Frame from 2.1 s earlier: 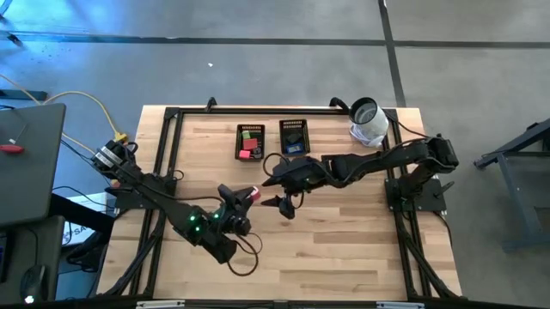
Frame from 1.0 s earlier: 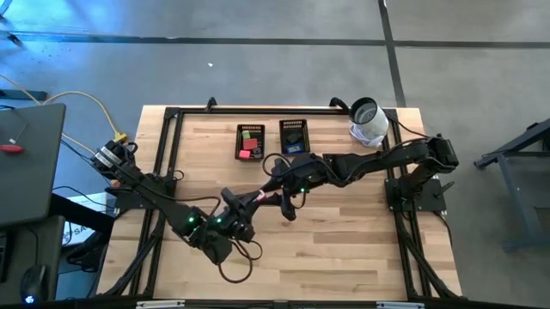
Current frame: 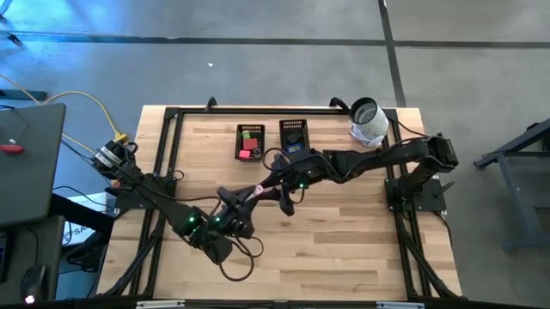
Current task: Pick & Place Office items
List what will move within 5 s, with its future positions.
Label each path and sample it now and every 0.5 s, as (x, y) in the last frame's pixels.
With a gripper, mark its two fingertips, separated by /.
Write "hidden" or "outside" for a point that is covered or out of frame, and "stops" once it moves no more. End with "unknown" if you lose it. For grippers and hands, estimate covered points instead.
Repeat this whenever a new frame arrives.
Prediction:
pink and white eraser: (257, 191) (261, 181) (265, 171) (265, 162) (261, 154) (256, 146) (251, 145) (246, 146) (243, 146) stops
robot's left gripper: (257, 186)/(260, 194) (246, 191)/(252, 199) (252, 203)/(258, 215) (257, 214)/(258, 228) (258, 220)/(258, 234) (259, 219)/(259, 233) (259, 219)/(259, 233) (259, 219)/(259, 233) (256, 220)/(256, 233) (239, 212)/(240, 225) (215, 208)/(217, 221)
robot's right gripper: (258, 198)/(258, 191) (260, 186)/(261, 179) (264, 178)/(265, 172) (264, 163)/(266, 157) (256, 149)/(258, 144) (254, 147)/(256, 143) (253, 146)/(256, 142) (250, 142)/(254, 135) (249, 145)/(255, 135) (257, 176)/(259, 164) (282, 209)/(282, 194)

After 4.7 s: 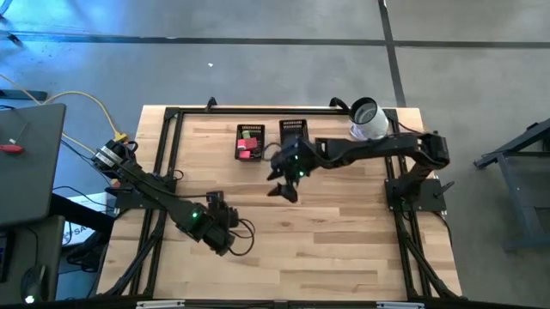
robot's left gripper: (230, 211)/(231, 223) (209, 209)/(211, 221) (191, 223)/(194, 235) (179, 221)/(182, 233) (184, 217)/(186, 229) (190, 219)/(192, 232) (190, 222)/(191, 233) (189, 222)/(190, 233) (189, 224)/(190, 232) (199, 217)/(200, 224) (223, 201)/(224, 209)
robot's right gripper: (268, 192)/(268, 179) (290, 220)/(290, 205) (297, 229)/(297, 211) (294, 231)/(294, 213) (292, 231)/(293, 214) (292, 231)/(292, 213) (291, 231)/(292, 214) (291, 232)/(292, 214) (291, 232)/(291, 214) (290, 230)/(291, 212) (281, 218)/(284, 201)

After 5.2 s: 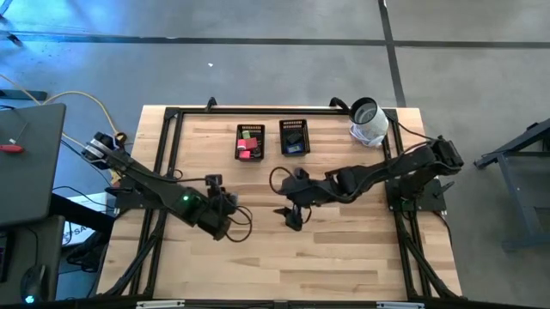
teal blue eraser: hidden hidden (254, 185) (256, 184) (257, 181) (256, 179) (258, 175) (270, 154) (284, 137) (290, 137) hidden
robot's left gripper: (230, 195)/(230, 203) (245, 181)/(246, 189) (254, 180)/(256, 188) (259, 179)/(260, 187) (261, 179)/(262, 187) (260, 178)/(262, 186) (262, 187)/(265, 197) (250, 204)/(253, 216) (244, 213)/(246, 226) stops
robot's right gripper: (276, 212)/(279, 195) (268, 200)/(273, 184) (261, 197)/(265, 180) (259, 194)/(263, 178) (260, 189)/(262, 182) (260, 184)/(261, 182) (261, 183)/(261, 180) (272, 161)/(273, 159) (288, 136)/(289, 135) (294, 139)/(296, 137) (295, 147)/(296, 145)

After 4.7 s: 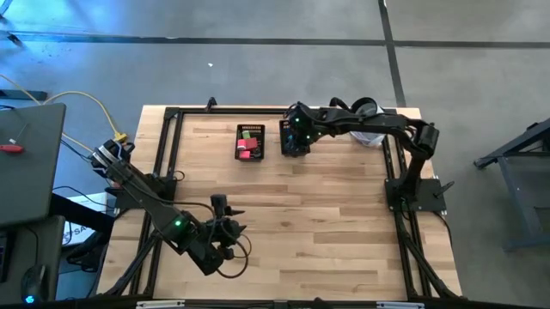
robot's left gripper: (245, 212)/(247, 225) (245, 211)/(247, 224) (245, 211)/(247, 224) (243, 205)/(245, 217) (222, 176)/(228, 189) (205, 162)/(212, 174) (201, 162)/(201, 163) (194, 162)/(194, 162) (191, 167)/(191, 167) (191, 163)/(191, 163) (191, 162)/(191, 162)
robot's right gripper: (294, 143)/(295, 141) (296, 148)/(299, 145) (297, 151)/(305, 141) (286, 153)/(293, 141) (288, 155)/(294, 139) (305, 165)/(312, 147) (321, 152)/(321, 151) (340, 150)/(340, 150) (342, 179)/(342, 179) (357, 196)/(357, 196) (368, 154)/(368, 154)

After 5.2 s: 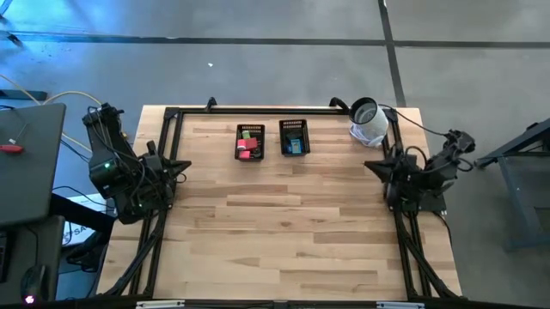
robot's left gripper: (192, 162)/(192, 162) (192, 164)/(192, 164) (194, 165)/(194, 165) (194, 167)/(194, 167) (195, 170)/(195, 170) (195, 178)/(195, 178) (197, 179)/(197, 179) (199, 179)/(199, 179) (200, 176)/(200, 176) (199, 169)/(199, 169) (195, 158)/(195, 158)
robot's right gripper: (365, 162)/(365, 162) (359, 179)/(359, 179) (354, 197)/(354, 197) (349, 198)/(349, 198) stops

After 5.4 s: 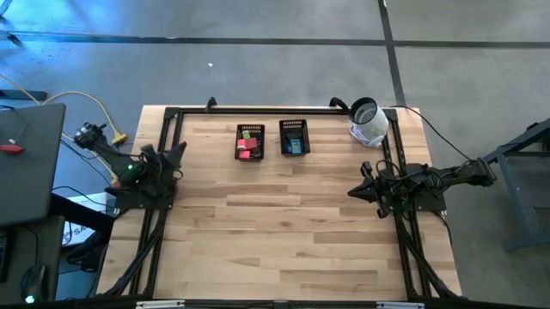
robot's left gripper: (187, 143)/(187, 143) (181, 137)/(181, 137) (187, 140)/(187, 140) (188, 138)/(188, 138) (200, 144)/(200, 144) (221, 153)/(221, 153) (214, 157)/(214, 157) (213, 178)/(213, 178) (214, 183)/(214, 183) (212, 174)/(212, 174) (212, 184)/(212, 184)

